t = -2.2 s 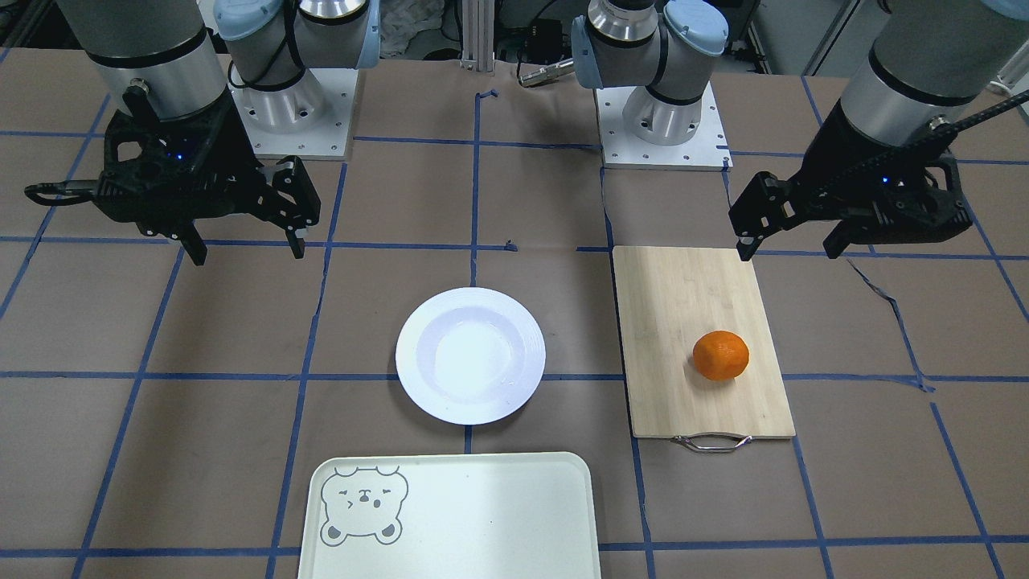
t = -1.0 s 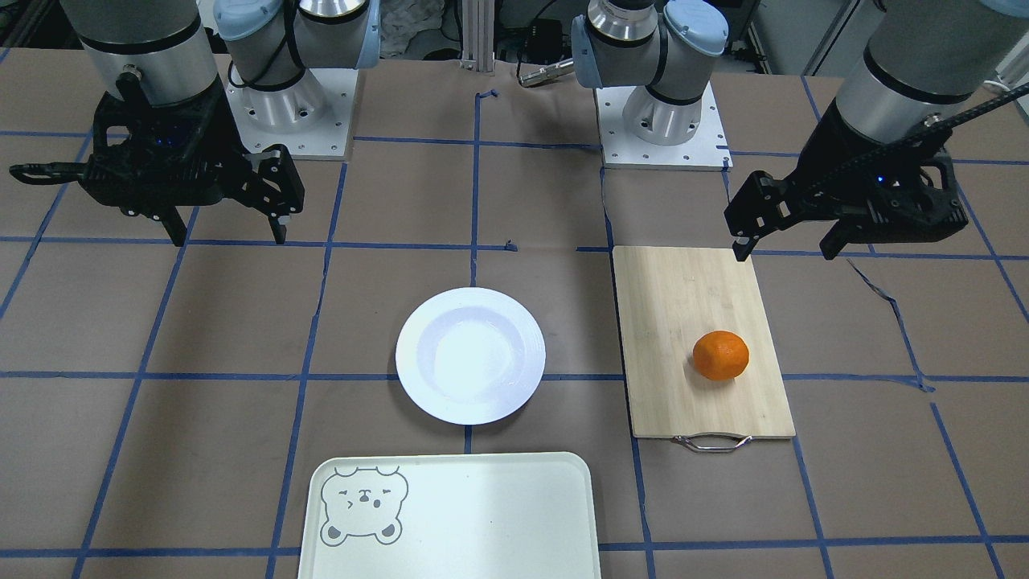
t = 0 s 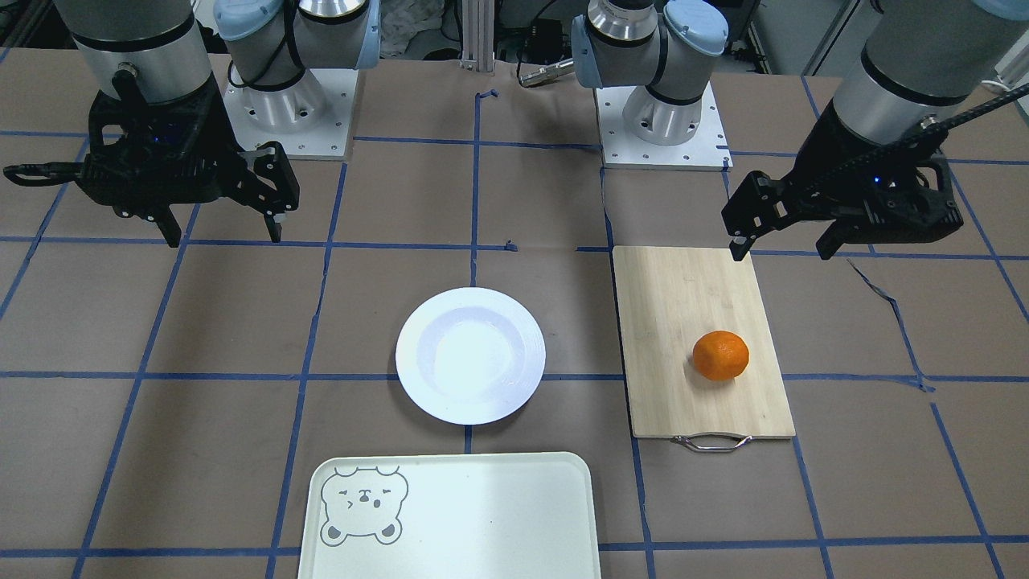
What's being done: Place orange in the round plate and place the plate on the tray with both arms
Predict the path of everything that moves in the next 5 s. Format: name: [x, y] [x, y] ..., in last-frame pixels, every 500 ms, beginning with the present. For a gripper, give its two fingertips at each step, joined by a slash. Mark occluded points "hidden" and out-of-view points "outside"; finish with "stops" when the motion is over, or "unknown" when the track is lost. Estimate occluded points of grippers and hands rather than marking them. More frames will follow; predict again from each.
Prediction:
orange: [720, 355] [720, 355] [720, 355] [720, 355] [720, 355] [720, 355] [720, 355] [720, 355] [720, 355] [701, 366] [631, 360]
robot's left gripper: [816, 253]/[738, 255] [822, 253]/[743, 256] [817, 258]/[740, 261] [809, 275]/[735, 280] [783, 297]/[720, 304] [765, 313]/[712, 333] [753, 335]/[706, 360] [746, 343]/[699, 365] [740, 344]/[699, 363] [735, 350]/[700, 369] [619, 357]/[584, 381]
robot's right gripper: [275, 238]/[182, 242] [278, 237]/[186, 242] [273, 238]/[181, 243] [261, 240]/[170, 244] [259, 241]/[168, 244] [258, 241]/[167, 244] [250, 243]/[159, 246] stops

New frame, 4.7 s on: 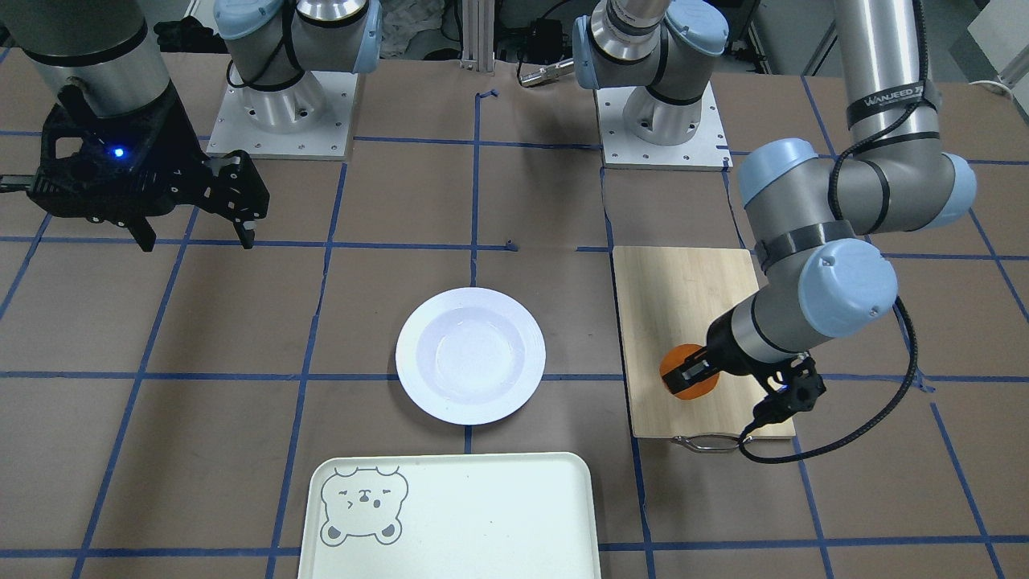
orange: [690, 372] [592, 352] [500, 335] [482, 347] [471, 354] stops
robot's left gripper: [704, 358]/[669, 380] [569, 345]/[533, 367] [519, 323]/[482, 341] [493, 330]/[454, 349] [539, 341]/[483, 363] [685, 333]/[624, 360] [771, 322]/[713, 357] [759, 309]/[686, 317] [747, 262]/[673, 252] [737, 262]/[663, 250] [734, 260]/[662, 249]
robot's right gripper: [247, 244]/[156, 246] [247, 244]/[156, 246] [246, 244]/[155, 246] [246, 244]/[155, 246] [246, 244]/[155, 246] [245, 246]/[154, 248] [287, 275]/[206, 280] [362, 337]/[298, 340] [420, 360]/[365, 364] [431, 360]/[380, 365] [435, 365]/[386, 370]

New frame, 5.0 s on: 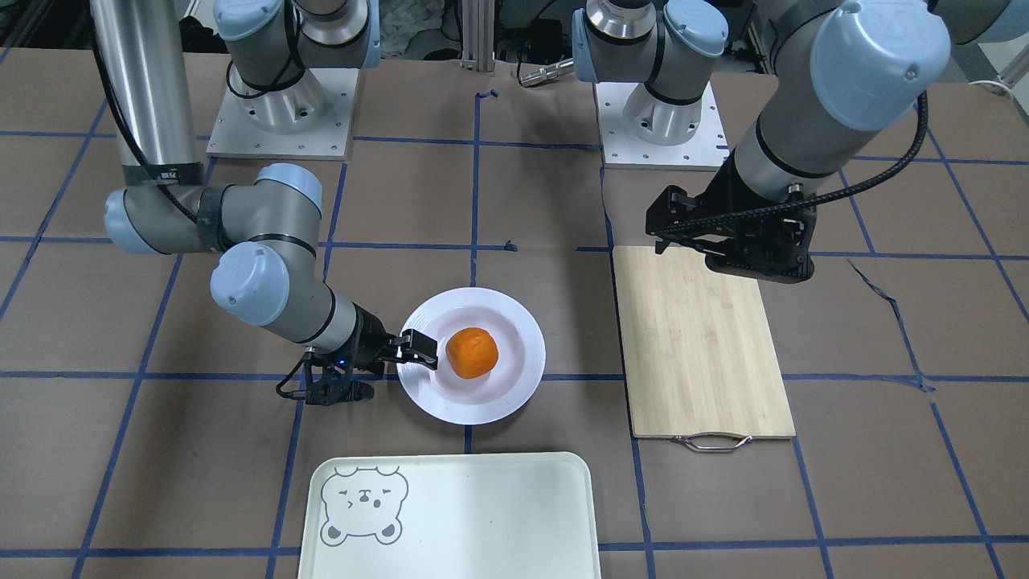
orange: [471, 352] [471, 352] [471, 353] [477, 362] [476, 409] [473, 465] [468, 526] [470, 552] [476, 557] [477, 551] [475, 540]
white round plate: [469, 355] [469, 355] [470, 355] [471, 354] [467, 387] [462, 439] [457, 503] [457, 526] stops
robot's right gripper: [435, 365]/[386, 370] [436, 367]/[390, 373] [439, 364]/[413, 367] [432, 356]/[426, 356] [425, 373]/[422, 373] [412, 454]/[408, 454] [410, 528]/[406, 528] [406, 535]/[391, 534] [383, 515]/[329, 511] [303, 354]/[220, 364] [271, 248]/[180, 257]

